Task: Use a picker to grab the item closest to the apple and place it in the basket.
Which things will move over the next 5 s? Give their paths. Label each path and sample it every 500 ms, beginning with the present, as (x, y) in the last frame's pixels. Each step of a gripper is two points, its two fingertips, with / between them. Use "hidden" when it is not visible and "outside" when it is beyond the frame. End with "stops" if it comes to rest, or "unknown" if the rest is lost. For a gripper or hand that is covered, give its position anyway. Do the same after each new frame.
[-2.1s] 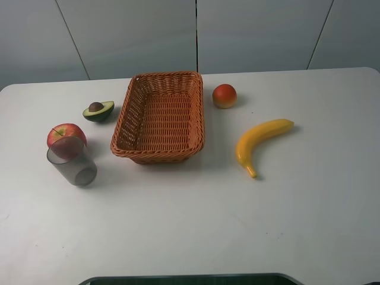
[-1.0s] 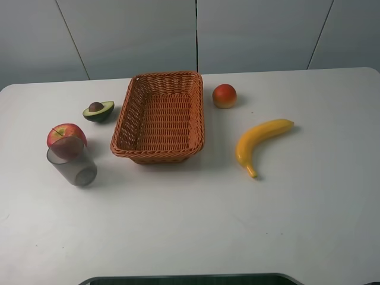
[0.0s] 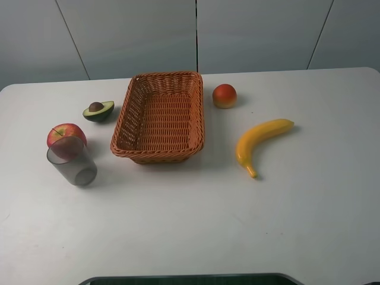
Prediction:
black robot gripper: outside (30, 159)/(0, 157) (69, 171)/(34, 166) (86, 162)/(56, 152) (89, 172)/(65, 155) (96, 176)/(73, 157) (99, 177)/(76, 158) (101, 179)/(78, 159) (98, 184)/(82, 163) (93, 184)/(84, 165) (93, 183)/(84, 165)

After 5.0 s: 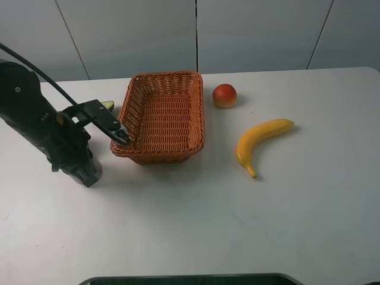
translucent gray plastic cup: (78, 160) (75, 155) (58, 130) (72, 108) (115, 104) (144, 108) (153, 112) (156, 113) stops
black robot gripper: (93, 184)/(84, 165) (94, 177)/(83, 159) (72, 143)/(61, 125) (89, 116)/(77, 101) (131, 111)/(118, 97) (160, 117)/(147, 103) (168, 123)/(152, 107) (175, 126)/(149, 107) (169, 102)/(140, 84) (146, 73)/(114, 58) (76, 35)/(44, 28)

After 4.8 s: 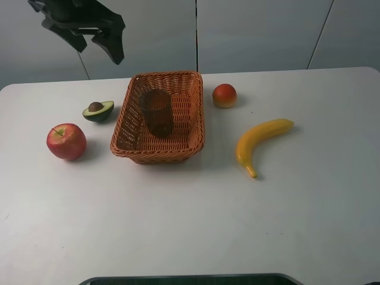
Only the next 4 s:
black robot gripper: (119, 64)/(81, 52) (29, 5)/(3, 2) outside outside outside outside outside outside outside

